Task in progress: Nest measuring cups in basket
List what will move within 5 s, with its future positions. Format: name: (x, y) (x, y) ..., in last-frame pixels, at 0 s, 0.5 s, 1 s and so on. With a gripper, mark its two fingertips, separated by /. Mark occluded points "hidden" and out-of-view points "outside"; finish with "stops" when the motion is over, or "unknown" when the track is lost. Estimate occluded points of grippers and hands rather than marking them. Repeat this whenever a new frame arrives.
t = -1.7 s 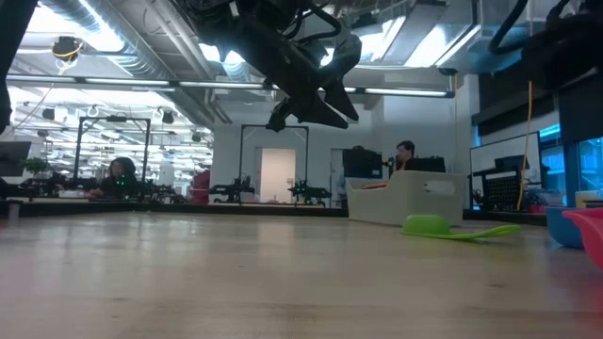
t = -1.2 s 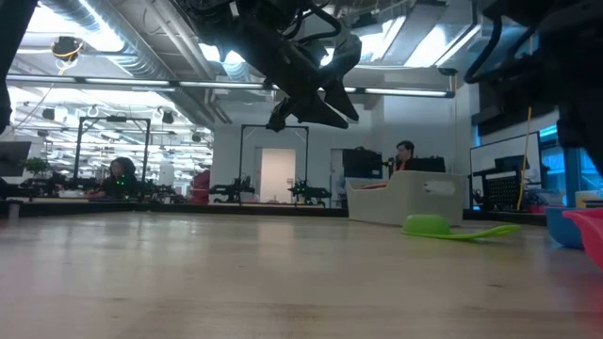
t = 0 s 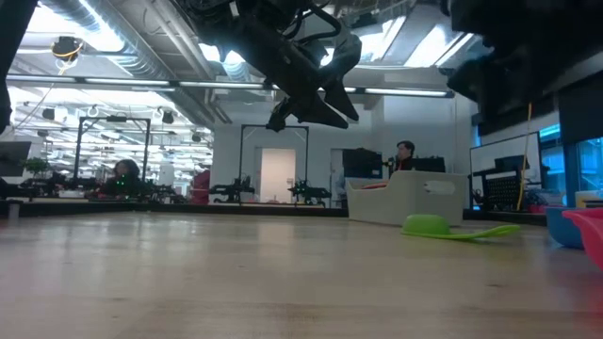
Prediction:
blue measuring cup: (577, 226) (577, 226) (577, 226) (576, 221) (568, 196) (513, 144) (448, 123) (417, 118) (408, 116) (412, 125) (414, 126)
robot's left gripper: (349, 125)/(358, 119) (350, 125)/(358, 119) (350, 124)/(358, 118) (350, 124)/(358, 118) (350, 124)/(358, 118) (350, 124)/(358, 118) (376, 107)/(383, 97) (374, 89)/(383, 80) (380, 71)/(389, 60) (394, 78)/(405, 72) (391, 98)/(402, 95)
robot's right gripper: (524, 103)/(488, 122) (564, 176)/(517, 185) (584, 221)/(539, 223) (561, 222)/(559, 222) (534, 194)/(531, 195) (463, 124)/(459, 123) (428, 112)/(425, 111) (403, 107)/(401, 106) (394, 103)/(392, 102) (399, 115)/(398, 115) (400, 116)/(399, 116)

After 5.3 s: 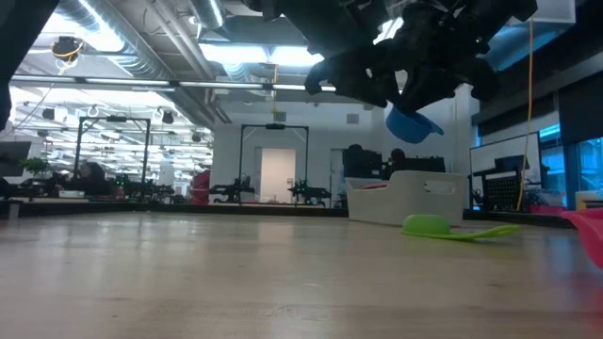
blue measuring cup: (413, 125) (408, 120) (403, 115) (398, 114) (397, 114) (377, 115) (351, 115) (370, 97) (389, 80) (397, 71) (398, 70)
robot's left gripper: (388, 104)/(399, 102) (379, 118)/(389, 117) (373, 124)/(380, 124) (376, 124)/(376, 124) (376, 124)/(376, 124) (355, 124)/(356, 124) (334, 120)/(334, 120) (360, 106)/(360, 106) (371, 96)/(371, 96) (381, 82)/(381, 82) (383, 80)/(383, 80)
robot's right gripper: (398, 115)/(397, 114) (389, 107)/(387, 106) (384, 101)/(383, 101) (386, 103)/(385, 102) (387, 104)/(382, 101) (375, 92)/(368, 85) (384, 87)/(388, 83) (413, 98)/(420, 99) (396, 71)/(403, 78) stops

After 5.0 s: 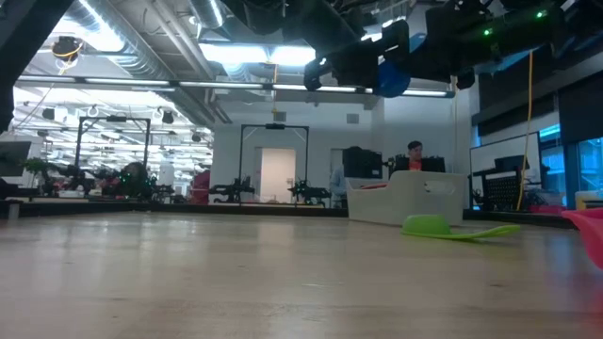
blue measuring cup: (398, 70) (398, 67) (398, 65) (393, 71) (391, 76) (392, 76) (398, 79) (402, 88) (398, 109) (399, 135) (399, 162)
robot's left gripper: (383, 80)/(383, 80) (381, 80)/(383, 80) (377, 83)/(378, 83) (370, 90)/(370, 90) (372, 88)/(372, 87) (376, 88)/(379, 87) (375, 86)/(383, 85) (396, 93)/(403, 91) (387, 106)/(394, 105) stops
robot's right gripper: (396, 71)/(402, 77) (396, 71)/(403, 76) (397, 60)/(403, 67) (402, 50)/(407, 56) (404, 46)/(409, 52) (402, 43)/(402, 43) (402, 50)/(402, 50) (398, 49)/(397, 49) (384, 78)/(384, 78) (379, 114)/(379, 114) (382, 137)/(382, 137)

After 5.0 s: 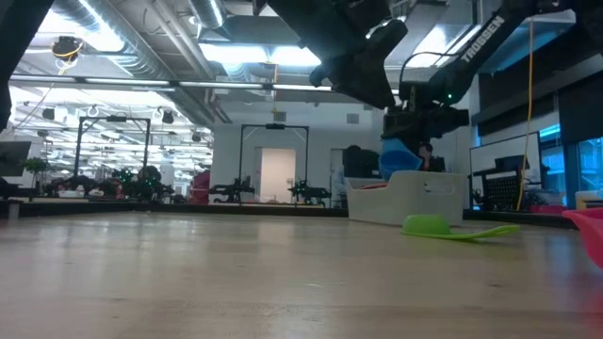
blue measuring cup: (399, 162) (400, 176) (388, 182) (381, 186) stops
robot's left gripper: (387, 106)/(394, 105) (387, 106)/(394, 106) (387, 106)/(394, 106) (386, 107)/(393, 106) (375, 92)/(382, 91) (369, 101)/(374, 99) (371, 92)/(376, 89) (376, 79)/(381, 75) stops
robot's right gripper: (382, 137)/(382, 137) (385, 154)/(385, 156) (382, 152)/(383, 159) (376, 137)/(376, 143) (388, 122)/(387, 128) (413, 36)/(409, 44) (481, 25)/(472, 39) outside outside/(583, 79) outside/(583, 166) outside/(584, 206)

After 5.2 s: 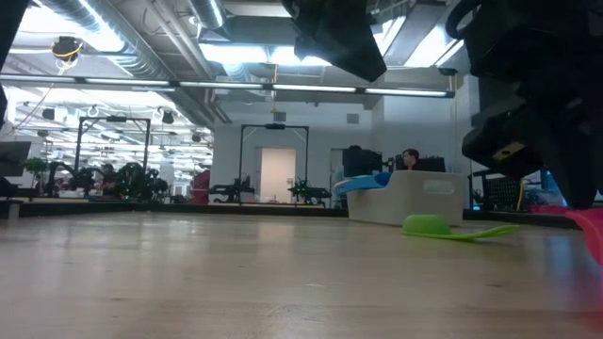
pink-red measuring cup: (596, 234) (596, 234) (596, 234) (600, 230) (601, 227) (543, 138) (452, 25) (389, 64) (384, 120) (383, 157) (381, 171)
robot's left gripper: (378, 77)/(384, 72) (378, 77)/(384, 72) (378, 77)/(384, 72) (378, 77)/(384, 72) (377, 70)/(382, 65) (321, 4)/outside (286, 74)/(286, 68) (280, 100)/(280, 96) stops
robot's right gripper: outside/(583, 206) outside/(584, 206) outside/(590, 209) outside outside (574, 161)/(569, 164) (430, 64)/(430, 66) (389, 87)/(390, 88) (390, 129)/(392, 130) (392, 163)/(394, 163) (389, 173)/(390, 173)

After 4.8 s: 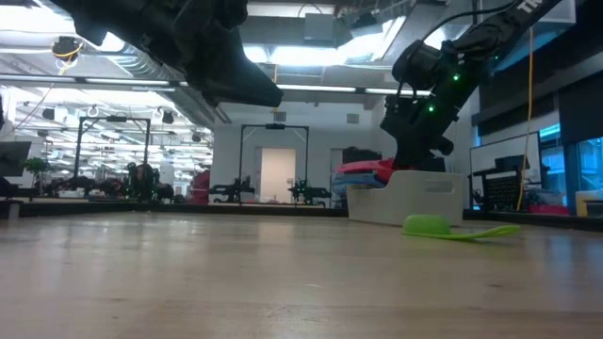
pink-red measuring cup: (382, 171) (380, 171) (381, 173) (383, 179) (382, 183) (379, 184) stops
robot's right gripper: (393, 175)/(395, 175) (389, 173)/(391, 173) (389, 176)/(391, 177) (385, 179)/(394, 180) (384, 161)/(395, 162) (383, 86)/(385, 105) (427, 60)/(418, 93) (451, 65)/(441, 100) (447, 65)/(442, 104) (475, 45)/(473, 95) (481, 102)/(491, 139)

